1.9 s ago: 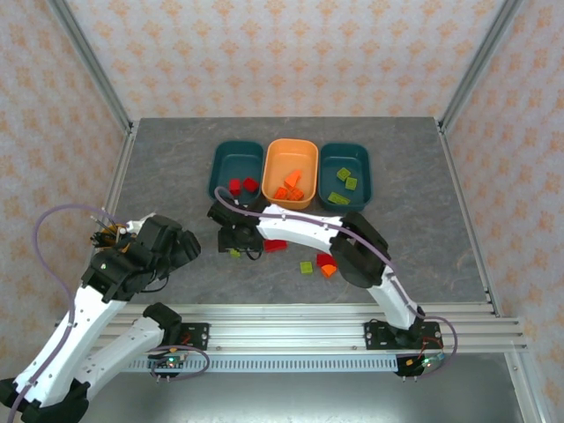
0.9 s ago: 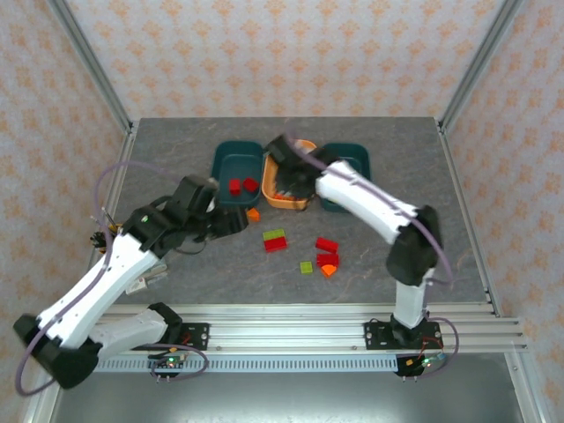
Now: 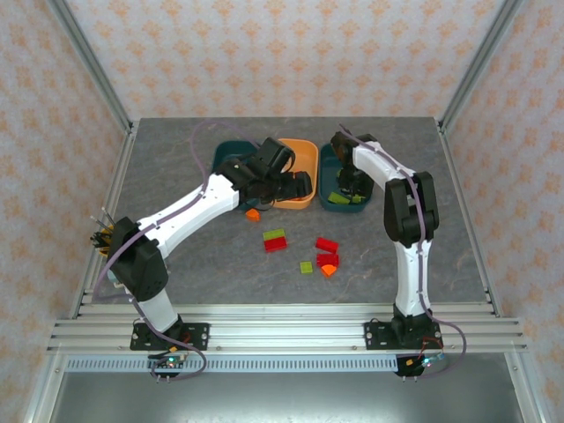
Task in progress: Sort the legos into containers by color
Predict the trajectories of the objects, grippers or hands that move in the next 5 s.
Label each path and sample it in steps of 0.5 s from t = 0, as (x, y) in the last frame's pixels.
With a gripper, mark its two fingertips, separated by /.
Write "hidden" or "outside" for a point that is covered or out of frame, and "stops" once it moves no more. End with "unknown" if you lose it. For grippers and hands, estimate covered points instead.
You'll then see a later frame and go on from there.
long red lego: (275, 244) (275, 244) (275, 244) (275, 244) (275, 244) hidden hidden (237, 189) stops
robot's left gripper: (281, 194)/(306, 188) (276, 199)/(301, 194) (260, 207)/(286, 202) (255, 242)/(287, 236) (259, 252)/(287, 248) (263, 246)/(282, 244) (239, 193)/(258, 190) (227, 190)/(245, 189) (227, 193)/(244, 193) (224, 196)/(242, 195) (227, 202)/(244, 200)
robot's right gripper: (356, 195)/(362, 196) (352, 193)/(363, 194) (346, 163)/(364, 167) (324, 221)/(351, 226) (326, 233)/(351, 239) (324, 232)/(348, 238) (313, 209)/(335, 216) (286, 186)/(308, 193) (284, 190)/(306, 197) stops

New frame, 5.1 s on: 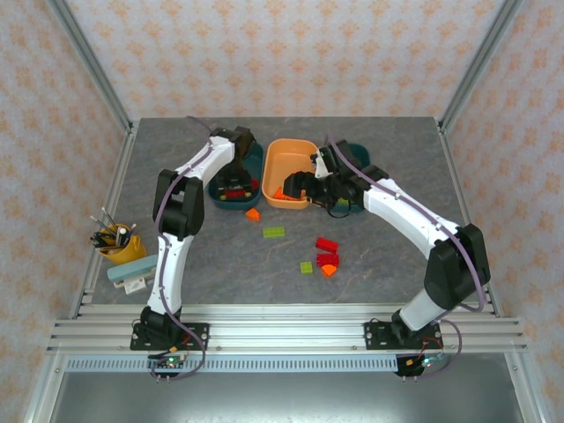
long green lego: (274, 232) (274, 232) (274, 232) (274, 232) (275, 232) (276, 233) (303, 206) (331, 180) stops
robot's left gripper: (226, 198)/(243, 196) (219, 191)/(245, 188) (198, 199)/(231, 188) (188, 237)/(219, 224) (188, 237)/(220, 224) (192, 238)/(223, 225) (226, 229)/(257, 223) (269, 184)/(300, 180) (277, 179)/(307, 176) (268, 183)/(299, 180) (241, 222)/(269, 216)
robot's right gripper: (285, 192)/(307, 199) (286, 199)/(309, 204) (263, 227)/(291, 225) (259, 232)/(284, 230) (266, 231)/(288, 230) (269, 231)/(286, 230) (295, 196)/(313, 200) (330, 179)/(342, 188) (331, 172)/(343, 183) (329, 164)/(346, 178) (307, 174)/(330, 182)

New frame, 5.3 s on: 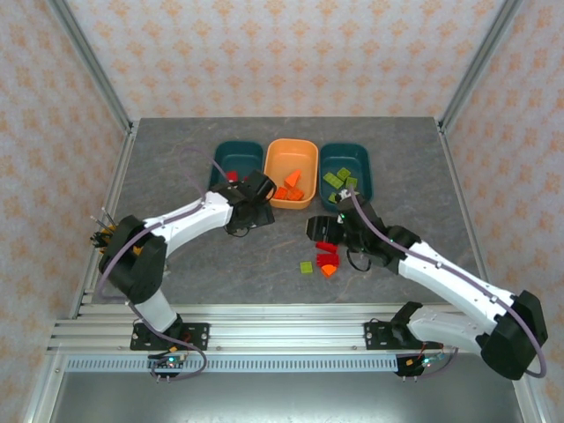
robot's left gripper: (239, 224)/(265, 218) (241, 219)/(261, 214) (247, 216)/(258, 215) (254, 210)/(264, 209) (273, 165)/(283, 164) (272, 166)/(285, 165) (267, 163)/(289, 160) (233, 166)/(260, 161) (232, 239)/(258, 239) (235, 242)/(261, 242) (235, 243)/(261, 242)
robot's right gripper: (311, 225)/(333, 227) (311, 222)/(333, 225) (309, 220)/(330, 223) (311, 219)/(333, 221) (322, 184)/(347, 192) (326, 183)/(349, 194) (328, 206)/(351, 214) (313, 236)/(337, 239) (322, 237)/(346, 243) (321, 264)/(346, 269) (322, 269)/(344, 274)

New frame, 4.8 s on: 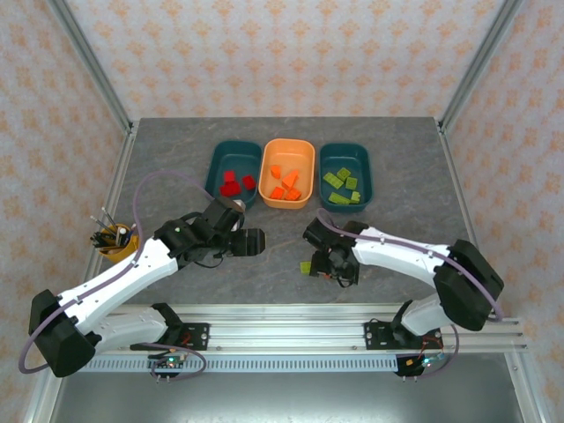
rounded orange lego: (329, 271) (329, 272) (329, 265) (327, 255) hidden (290, 163) stops
robot's left gripper: (235, 242)/(261, 242) (235, 243)/(261, 242) (236, 243)/(261, 242) (242, 212)/(269, 208) (240, 176)/(265, 167) (242, 180)/(267, 171) (248, 181)/(274, 174) (294, 211)/(323, 215) (315, 235)/(344, 244) (314, 241)/(338, 248) (312, 233)/(332, 239)
robot's right gripper: (320, 273)/(345, 277) (321, 269)/(341, 273) (325, 268)/(337, 270) (305, 210)/(317, 213) (286, 154)/(297, 156) (285, 160)/(297, 163) (287, 149)/(302, 152) (345, 190)/(369, 198) (374, 245)/(407, 262) (381, 247)/(412, 264) (366, 241)/(394, 256)

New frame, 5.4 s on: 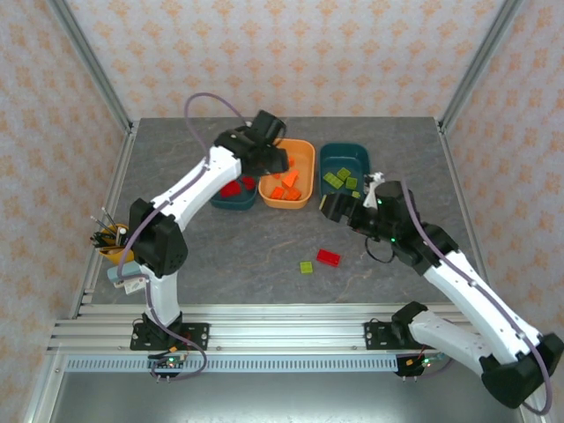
square green lego: (306, 267) (306, 267) (306, 267) (306, 267) (306, 267) (306, 267) hidden hidden hidden (344, 162) (344, 162)
robot's left gripper: (260, 169)/(281, 166) (233, 153)/(252, 149) (234, 162)/(255, 156) (227, 154)/(252, 147) (222, 207)/(253, 200) (205, 239)/(236, 231) (209, 240)/(239, 233) (238, 223)/(267, 217) (268, 187)/(296, 179) (277, 188)/(306, 183) (290, 205)/(322, 203)
robot's right gripper: (325, 203)/(347, 212) (292, 177)/(315, 185) (294, 179)/(319, 188) (302, 206)/(328, 210) (299, 266)/(325, 265) (299, 271)/(317, 270) (301, 269)/(310, 269) (315, 208)/(323, 209) (335, 159)/(342, 161) (337, 159)/(350, 162) (350, 150)/(368, 157)

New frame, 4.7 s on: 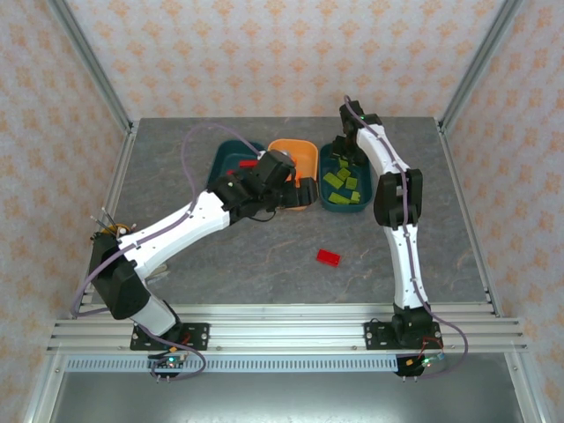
long red lego: (328, 257) hidden hidden hidden hidden hidden hidden hidden (244, 156) stops
robot's left gripper: (281, 194)/(311, 190) (298, 222)/(331, 225) (316, 251)/(346, 260) (316, 255)/(339, 263) (310, 238)/(330, 243) (247, 172)/(268, 168) (239, 152)/(257, 147) (233, 158)/(255, 153) (211, 155)/(242, 145) (180, 218)/(214, 215) (168, 207)/(201, 204)
robot's right gripper: (335, 158)/(352, 163) (366, 159)/(388, 171) (388, 227)/(414, 245) (388, 243)/(413, 261) (372, 236)/(395, 252) (313, 199)/(333, 207) (300, 166)/(319, 178) (303, 157)/(321, 170) (349, 156)/(379, 171) (394, 209)/(426, 224) (392, 198)/(423, 209)

